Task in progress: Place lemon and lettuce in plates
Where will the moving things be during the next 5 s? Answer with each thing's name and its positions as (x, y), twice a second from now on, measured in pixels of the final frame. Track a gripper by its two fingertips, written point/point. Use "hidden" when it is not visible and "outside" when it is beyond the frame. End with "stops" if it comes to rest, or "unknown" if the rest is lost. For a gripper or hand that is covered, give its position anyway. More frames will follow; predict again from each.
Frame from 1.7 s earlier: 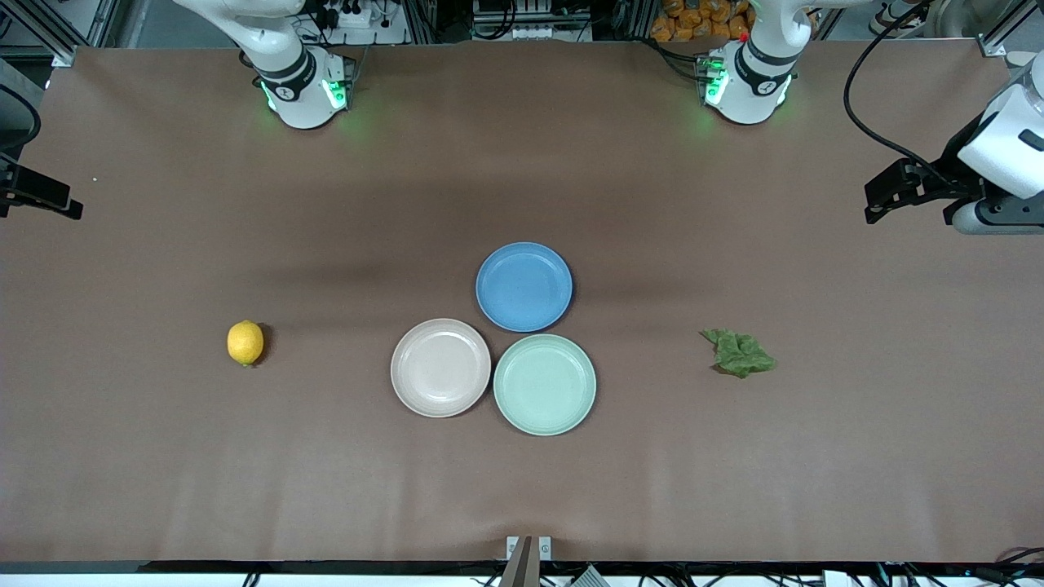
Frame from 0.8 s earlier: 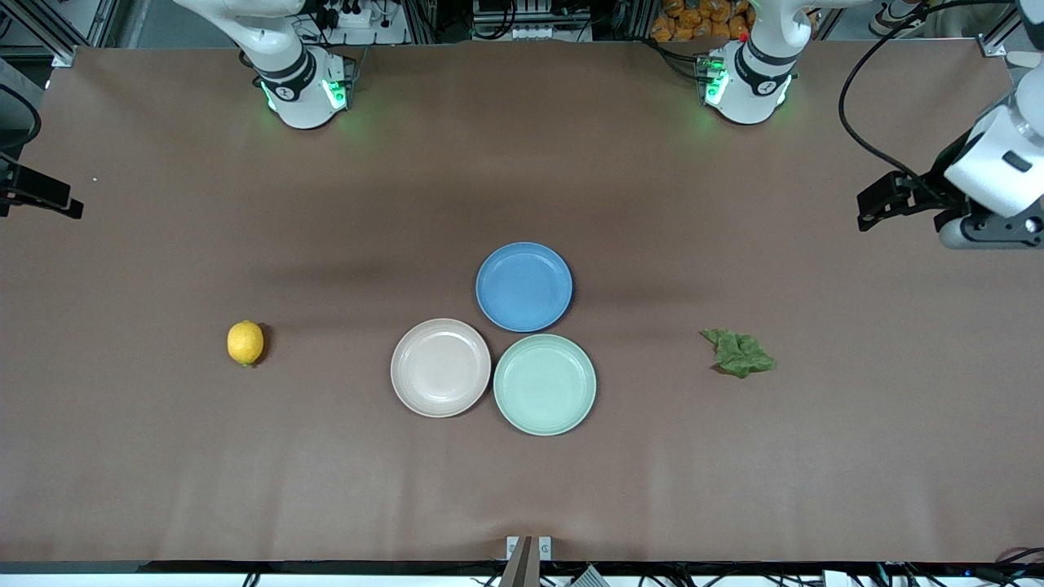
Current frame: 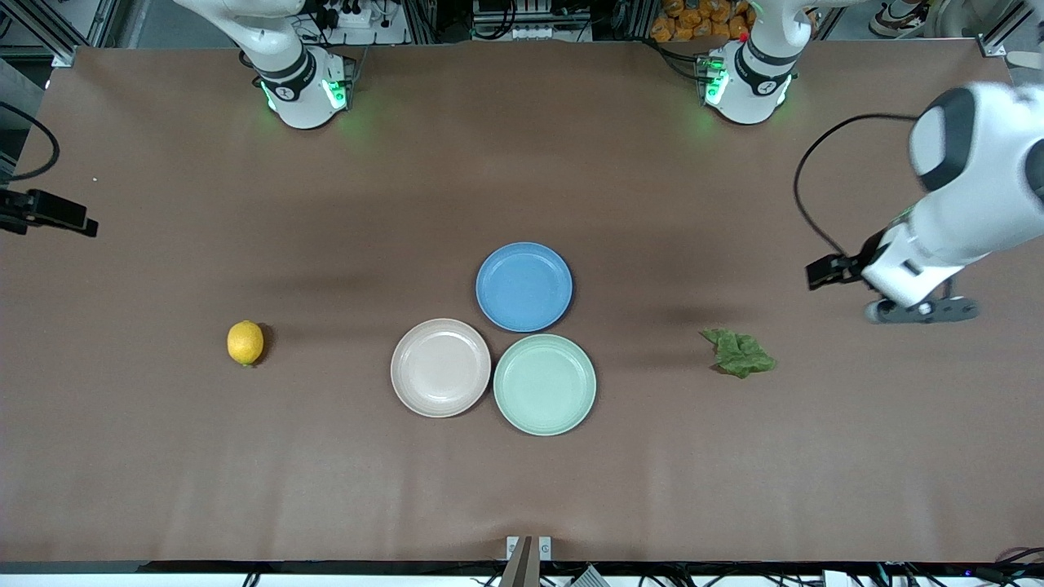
green lettuce leaf: (739, 352) (739, 352) (739, 352) (739, 352) (739, 352) (730, 351) (681, 341) (612, 339) (558, 351) (548, 362) (549, 374)
robot's left gripper: (811, 286)/(866, 284) (768, 338)/(815, 337) (743, 357)/(786, 356) (727, 363)/(768, 363) (732, 365)/(752, 365) (735, 367)/(736, 367) (674, 341)/(675, 341) (618, 342)/(620, 342) (556, 360)/(557, 360) (536, 368)/(541, 368) (521, 375)/(558, 370)
robot's right gripper: (30, 228)/(95, 230) (57, 247)/(117, 248) (111, 283)/(164, 283) (156, 308)/(204, 308) (192, 332)/(236, 332) (210, 345)/(252, 345) (224, 348)/(264, 348) (226, 349)/(267, 349) (231, 350)/(269, 351) stops

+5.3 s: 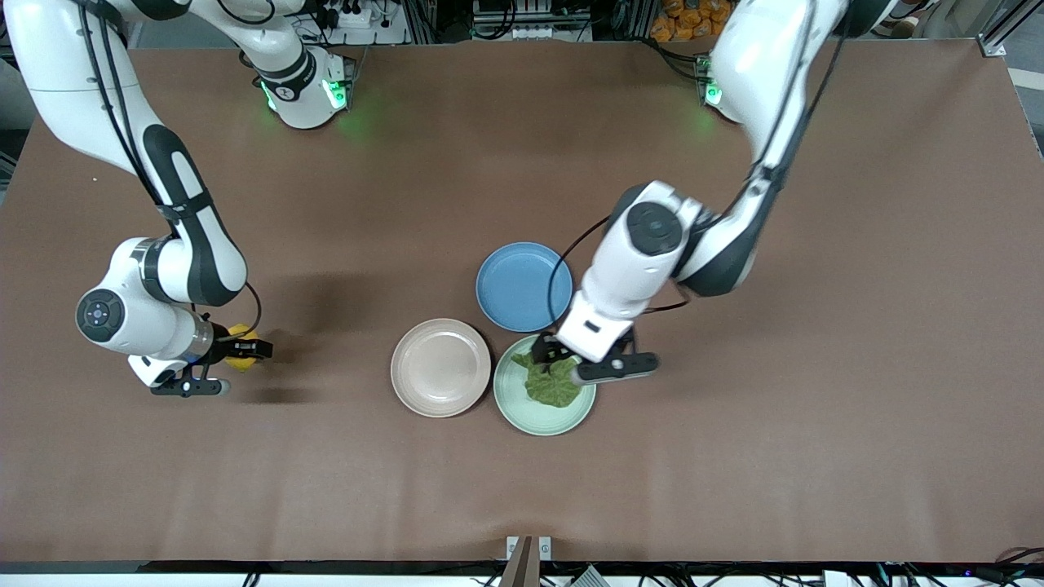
yellow lemon: (241, 347) (274, 356) (325, 360) (370, 359) (409, 361) (429, 364) (431, 367) stops
robot's left gripper: (544, 368)/(592, 361) (677, 334)/(734, 332) (782, 284)/(845, 280) (796, 271)/(860, 268) (823, 258)/(888, 254) (836, 238)/(902, 232) (855, 226)/(923, 219) (852, 231)/(920, 226) stops
robot's right gripper: (237, 356)/(264, 355) (267, 366)/(294, 363) (320, 371)/(346, 367) (365, 372)/(392, 366) (404, 373)/(431, 368) (426, 374)/(452, 369) (419, 374)/(456, 368) (413, 378)/(455, 372) (385, 378)/(429, 372) (340, 381)/(384, 375) (275, 383)/(320, 378)

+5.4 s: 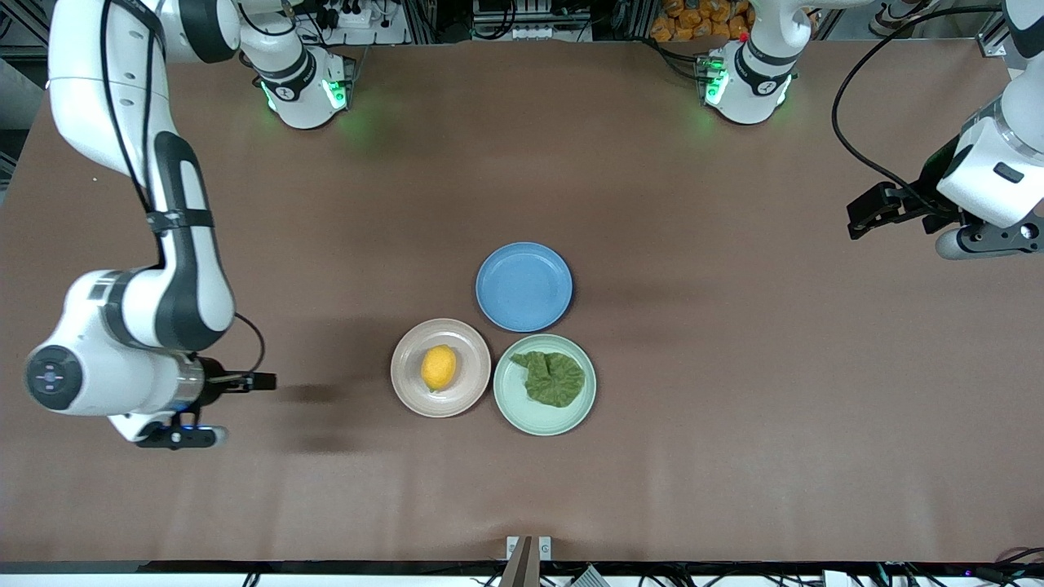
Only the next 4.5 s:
robot's right gripper: (226, 383)/(272, 382) (172, 376)/(222, 376) (111, 343)/(163, 344) (75, 279)/(133, 276) (50, 231)/(112, 227) (34, 211)/(100, 206) (50, 211)/(117, 204) stops

